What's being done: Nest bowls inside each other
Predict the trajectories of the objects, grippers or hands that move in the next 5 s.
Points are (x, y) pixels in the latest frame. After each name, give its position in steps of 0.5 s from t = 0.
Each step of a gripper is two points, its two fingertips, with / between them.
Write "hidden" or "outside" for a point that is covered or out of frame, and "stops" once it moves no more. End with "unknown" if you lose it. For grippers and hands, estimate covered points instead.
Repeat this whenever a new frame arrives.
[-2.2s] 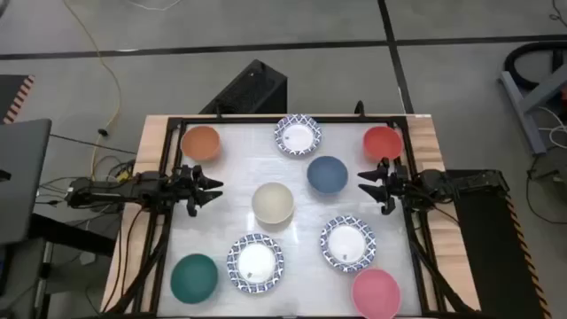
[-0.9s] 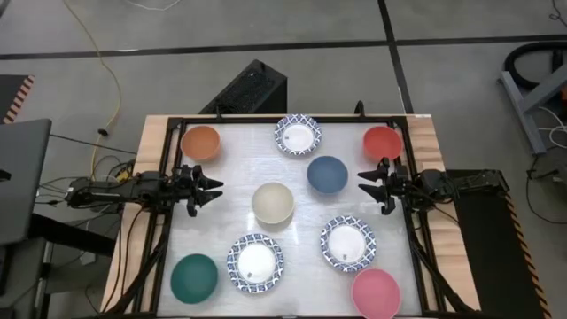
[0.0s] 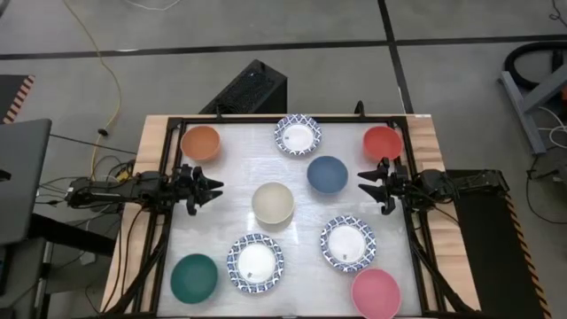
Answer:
blue patterned paper bowl: (348, 244) (348, 244) (348, 244) (348, 244) (348, 244) (348, 244) (348, 244) (349, 243) (345, 239) (321, 217) (304, 143)
robot's left gripper: (223, 186)/(222, 193) (219, 170)/(220, 174) (210, 168)/(204, 172) (200, 165)/(194, 172) (201, 175)/(196, 184) (202, 175)/(198, 186) (209, 183)/(207, 195) (213, 187)/(212, 199) (213, 180)/(215, 193) (213, 176)/(215, 188) (210, 171)/(215, 182)
robot's right gripper: (357, 186)/(357, 175) (358, 184)/(357, 174) (369, 167)/(365, 161) (369, 177)/(364, 168) (360, 218)/(363, 210) (359, 221)/(366, 208) (354, 222)/(361, 211) (354, 226)/(360, 215) (358, 228)/(358, 228) (334, 210)/(334, 210) (321, 126)/(321, 126)

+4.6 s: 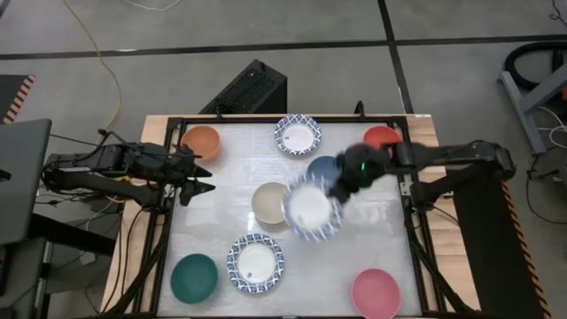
blue patterned paper bowl: (313, 207) (302, 127) (299, 125) (299, 128) (298, 132) stops
robot's left gripper: (213, 175)/(216, 187) (210, 171)/(214, 182) (209, 168)/(214, 179) (208, 165)/(214, 176) (208, 165)/(214, 175) (208, 165)/(214, 175) (211, 178)/(214, 191) (225, 202)/(228, 213) (237, 221)/(240, 234) (243, 230)/(246, 243) (246, 237)/(249, 249)
robot's right gripper: (325, 194)/(325, 194) (319, 124)/(319, 124) (315, 124)/(315, 124) (311, 130)/(311, 130) (311, 128)/(315, 129) (314, 122)/(322, 122) (307, 168)/(309, 161) (307, 204)/(310, 194) stops

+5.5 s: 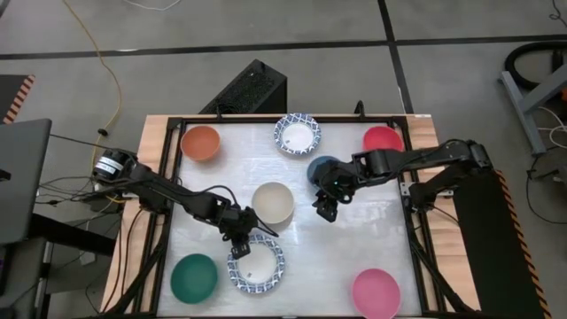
blue patterned paper bowl: (256, 263) (258, 259) (263, 221) (270, 184) (274, 163) (277, 142) (284, 135) (290, 129) (294, 126) stops
robot's left gripper: (249, 240)/(249, 240) (244, 239)/(244, 239) (248, 213)/(248, 213) (251, 166)/(251, 166) (253, 142)/(253, 142) (253, 142)/(253, 142) (251, 139)/(257, 142) (246, 133)/(256, 136) stops
robot's right gripper: (313, 207)/(316, 197) (313, 207)/(317, 197) (311, 191)/(317, 184) (322, 153)/(329, 148) (304, 138)/(310, 131) (297, 141)/(302, 137) (308, 137)/(309, 137) (313, 123)/(313, 123) (316, 119)/(316, 119) (316, 126)/(316, 126) (311, 132)/(311, 132)

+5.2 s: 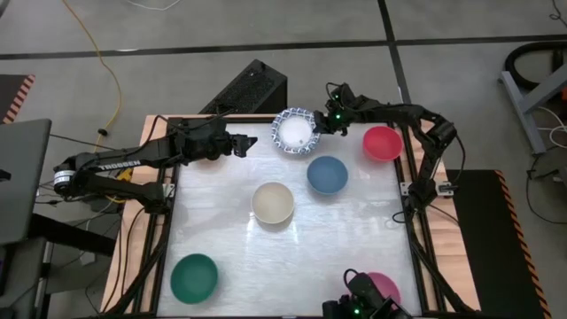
robot's left gripper: (248, 136)/(257, 138) (248, 136)/(257, 138) (249, 137)/(258, 140) (250, 139)/(258, 142) (250, 139)/(258, 142) (250, 139)/(258, 143) (251, 139)/(259, 144) (250, 143)/(258, 150) (256, 159)/(259, 167) stops
robot's right gripper: (312, 131)/(313, 131) (314, 130)/(315, 131) (314, 131)/(316, 132) (313, 132)/(315, 133) (311, 133)/(313, 134) (311, 133)/(313, 134) (311, 131)/(317, 135) (314, 122)/(319, 126) (337, 142)/(337, 142) (354, 183)/(357, 176) (350, 173)/(357, 166)

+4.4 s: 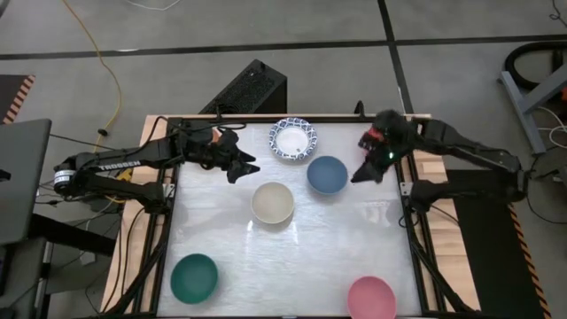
blue bowl: (328, 175) (328, 175) (328, 175) (328, 175) (327, 173) (312, 155) (292, 131) stops
robot's right gripper: (350, 181)/(352, 176) (352, 174)/(359, 167) (338, 166)/(345, 159) (336, 166)/(342, 160) (339, 165)/(339, 164) (330, 144)/(331, 144) (307, 123)/(307, 123) (310, 123)/(310, 123) (307, 129)/(308, 128) (306, 128)/(314, 125) (352, 112)/(362, 108)

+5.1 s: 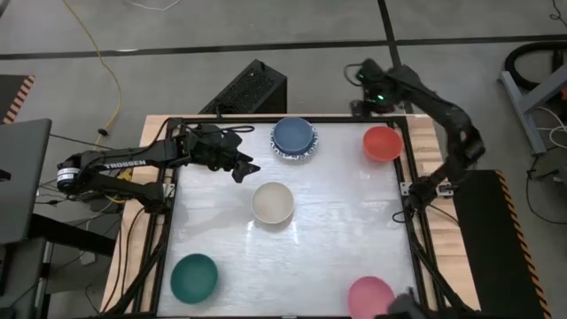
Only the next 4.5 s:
robot's right gripper: (363, 115)/(375, 113) (379, 135)/(390, 138) (383, 150)/(392, 158) (390, 152)/(396, 162) (385, 159)/(389, 169) (381, 161)/(382, 163) (376, 158)/(376, 158) (357, 135)/(359, 135) (363, 142)/(373, 135) (362, 147)/(371, 141)

